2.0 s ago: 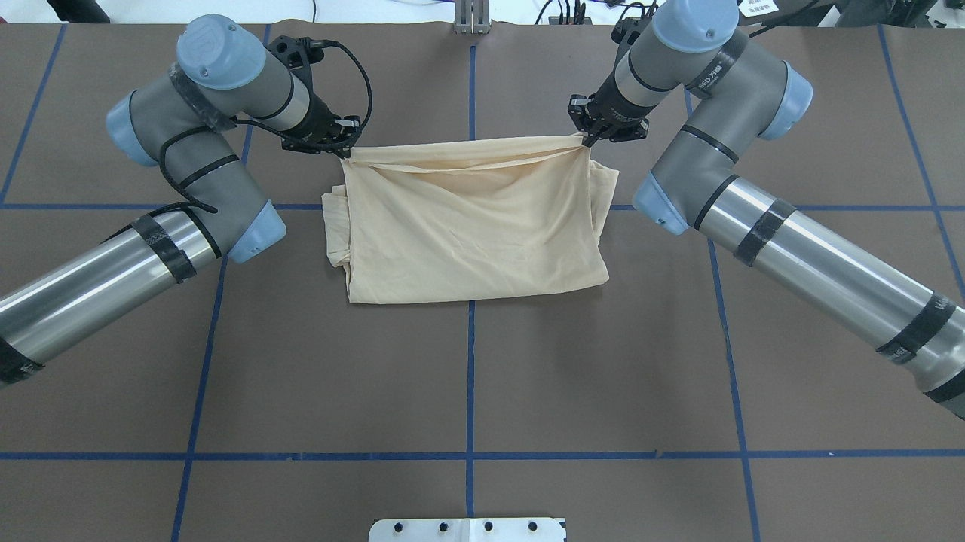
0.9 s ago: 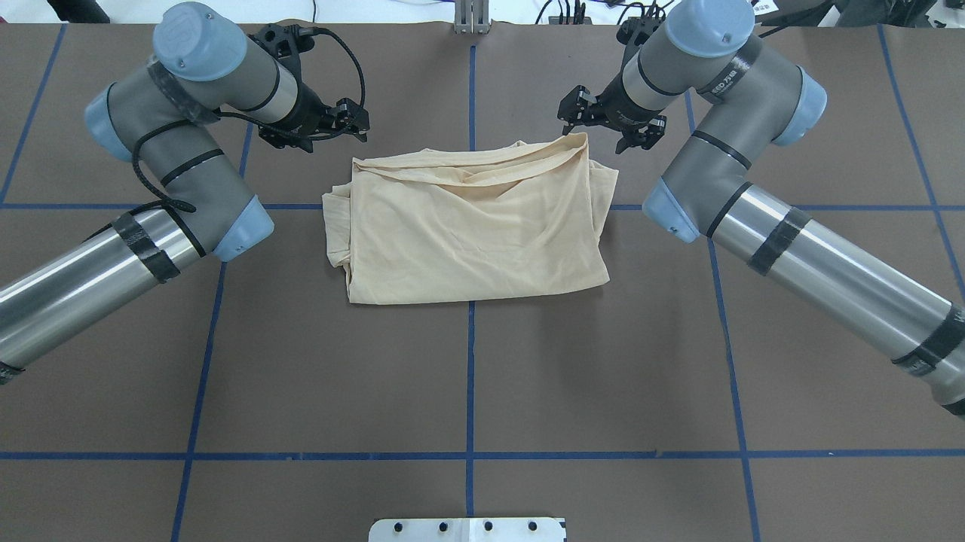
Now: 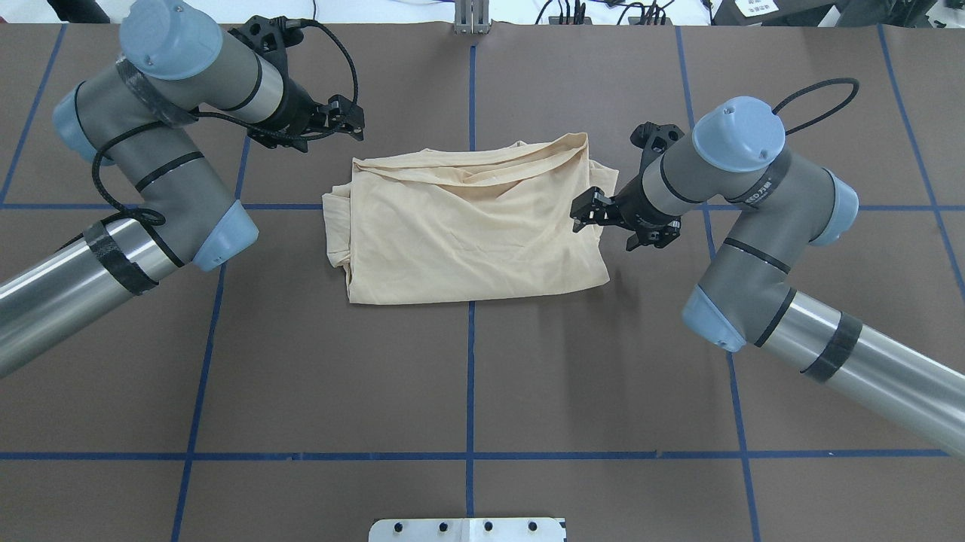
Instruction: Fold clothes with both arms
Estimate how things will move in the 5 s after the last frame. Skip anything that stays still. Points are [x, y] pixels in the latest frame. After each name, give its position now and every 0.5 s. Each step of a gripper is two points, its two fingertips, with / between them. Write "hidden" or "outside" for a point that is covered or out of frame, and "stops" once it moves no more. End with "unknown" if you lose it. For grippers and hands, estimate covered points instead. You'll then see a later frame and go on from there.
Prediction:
cream shirt: [470, 223] [470, 223] [470, 223] [474, 225] [506, 248] [553, 290] [573, 348] stops
robot's left gripper: [309, 146]/[360, 136] [310, 145]/[360, 135] [309, 144]/[360, 134] [309, 143]/[360, 133] [309, 143]/[360, 132] [305, 145]/[357, 134] [298, 149]/[349, 139] [311, 189]/[362, 179] [375, 300]/[427, 282] [410, 366]/[461, 346] [412, 364]/[461, 344]
robot's right gripper: [576, 228]/[625, 244] [569, 261]/[618, 275] [574, 270]/[603, 278] [594, 265]/[595, 266] [637, 291]/[638, 291] [663, 382]/[664, 382] [650, 475]/[652, 476] [624, 431]/[657, 443] [596, 308]/[648, 336] [586, 260]/[638, 287] [584, 254]/[636, 281]

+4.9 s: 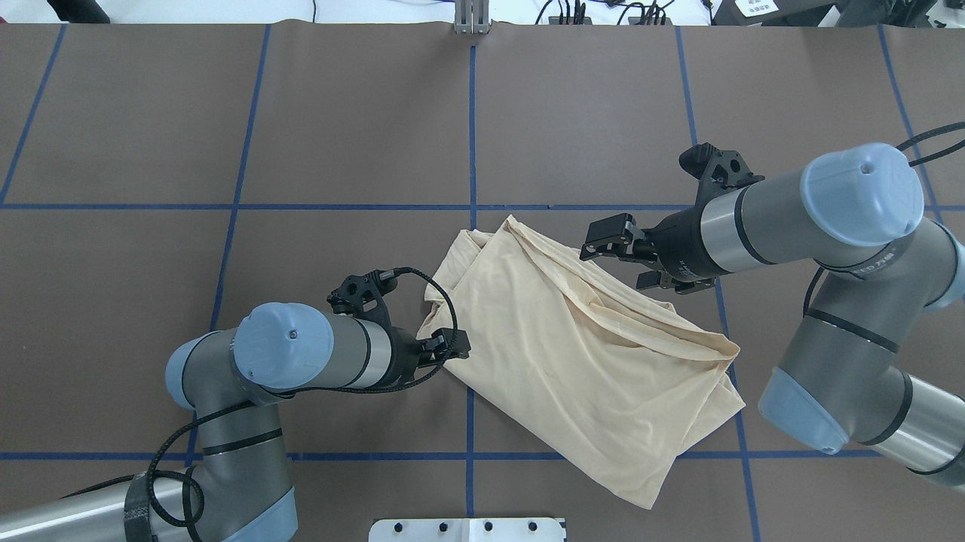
cream shirt: [576, 354] [576, 354] [576, 354] [576, 354] [576, 354] [577, 354] [574, 350] [539, 328] [514, 301] [504, 285] [498, 273]
robot's left gripper: [414, 372]/[464, 352] [402, 343]/[451, 322] [407, 336]/[452, 318] [415, 335]/[455, 318] [415, 335]/[453, 320] [427, 332]/[450, 323] [438, 321]/[440, 320] [412, 253]/[414, 252] [416, 194]/[418, 193] [432, 154]/[434, 153] [417, 134]/[434, 127]

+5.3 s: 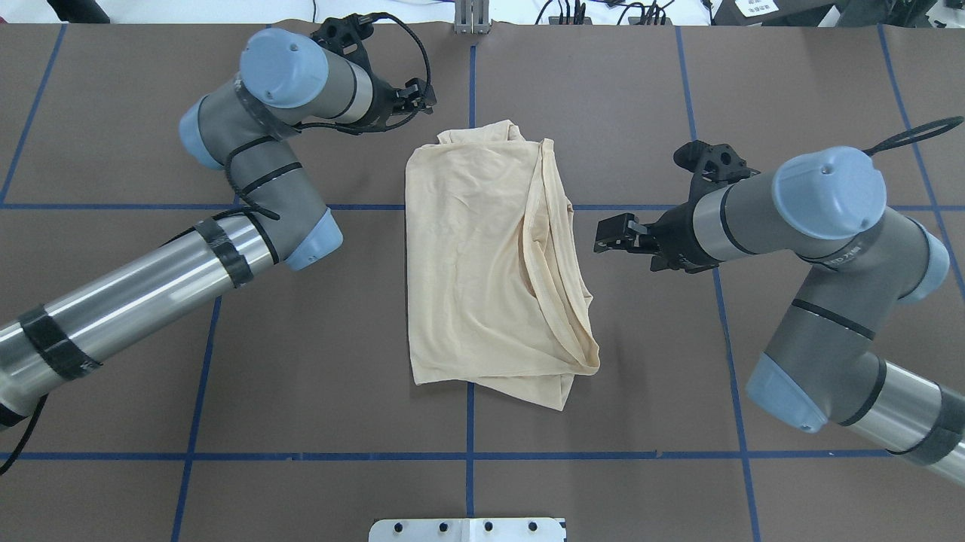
robot's left gripper: [389, 125]/[426, 111] [347, 144]/[394, 127] [334, 153]/[381, 136] [333, 154]/[380, 137] [333, 155]/[381, 138] [331, 157]/[378, 140] [332, 158]/[379, 141] [334, 158]/[381, 140] [337, 156]/[385, 138] stops
robot's right gripper: [597, 247]/[648, 263] [560, 257]/[614, 254] [526, 252]/[578, 241] [518, 263]/[566, 249] [520, 262]/[545, 255] [518, 256]/[533, 252] [523, 256]/[535, 252] [531, 253]/[531, 252] [564, 246]/[564, 246] [603, 258]/[605, 258] [582, 259]/[611, 253]

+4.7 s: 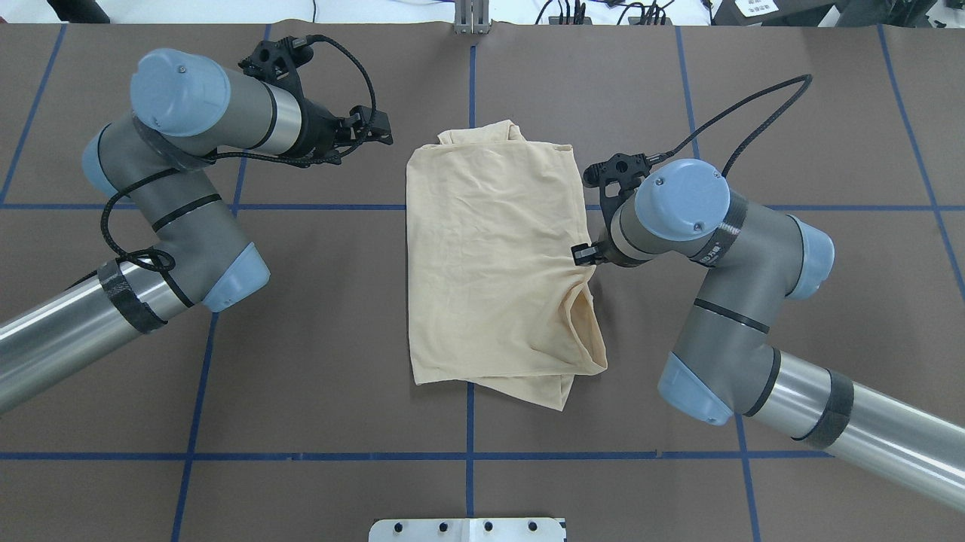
cream shirt: [501, 265] [501, 265] [501, 265] [506, 268] [513, 272] [521, 276] stops
robot's left gripper: [342, 156]/[389, 139] [343, 156]/[390, 138] [343, 157]/[390, 139] [345, 160]/[392, 143] [348, 162]/[395, 144] [352, 164]/[397, 146] [353, 164]/[398, 146] [354, 164]/[400, 146] [398, 239]/[445, 215] [425, 345]/[469, 311] [434, 392]/[476, 358]
robot's right gripper: [598, 258]/[607, 256] [569, 267]/[613, 257] [560, 317]/[613, 302] [564, 345]/[602, 334] [592, 350]/[605, 346] [636, 361]/[636, 361] [646, 385]/[663, 381] [649, 392]/[671, 387] [596, 357]/[650, 348] [566, 337]/[627, 333] [561, 327]/[622, 326]

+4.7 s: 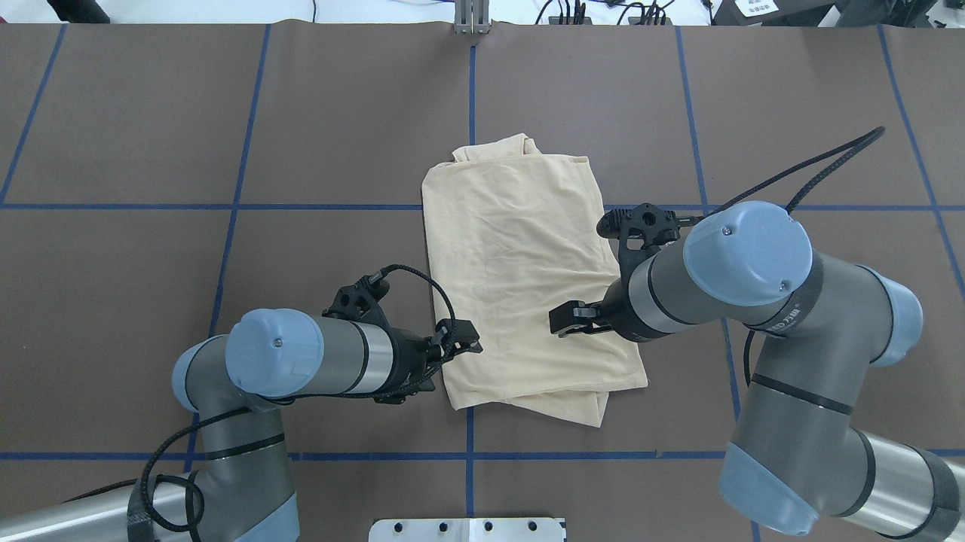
robot's left gripper: [433, 377]/[476, 343] [436, 395]/[478, 362] [448, 397]/[489, 364] [452, 396]/[490, 365] [465, 389]/[485, 373] [477, 383]/[479, 382] stops
robot's right gripper: [562, 331]/[624, 329] [561, 326]/[622, 325] [564, 323]/[625, 323] [565, 321]/[627, 321] [566, 321]/[627, 321] [569, 323]/[631, 324] [566, 333]/[627, 351] [566, 349]/[622, 373] [569, 364]/[624, 387] [572, 368]/[627, 391] [575, 371]/[629, 393]

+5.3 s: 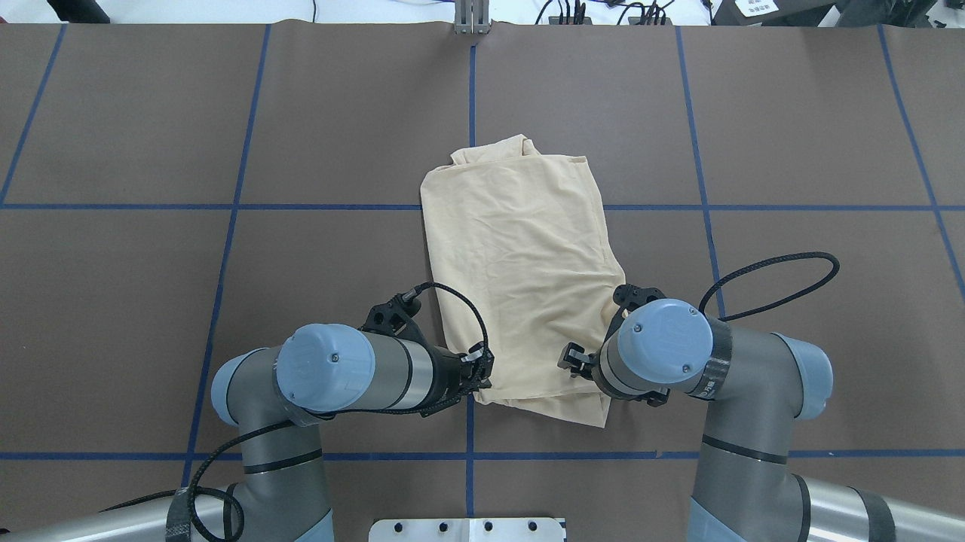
cream shirt: [526, 280] [527, 281] [527, 285] [527, 292] [525, 307] [523, 298] [520, 256] [518, 243] [515, 238] [512, 234] [510, 230]
robot's left gripper: [485, 382]/[486, 381] [484, 381]/[485, 380] [483, 378]/[485, 377] [480, 378]/[481, 377] [469, 406]/[470, 405] [472, 405]/[474, 404] [451, 293]/[453, 292] [446, 213]/[447, 212] [435, 198]/[436, 198] [427, 196]/[445, 182] [360, 188]/[404, 160]
robot's right gripper: [576, 371]/[628, 393] [584, 375]/[620, 390] [598, 382]/[601, 383] [592, 387]/[595, 388] [594, 405]/[597, 407] [590, 371]/[593, 373] [576, 274]/[579, 276] [564, 211]/[566, 212] [539, 182]/[542, 183] [531, 169]/[535, 171] [517, 146]/[558, 166]

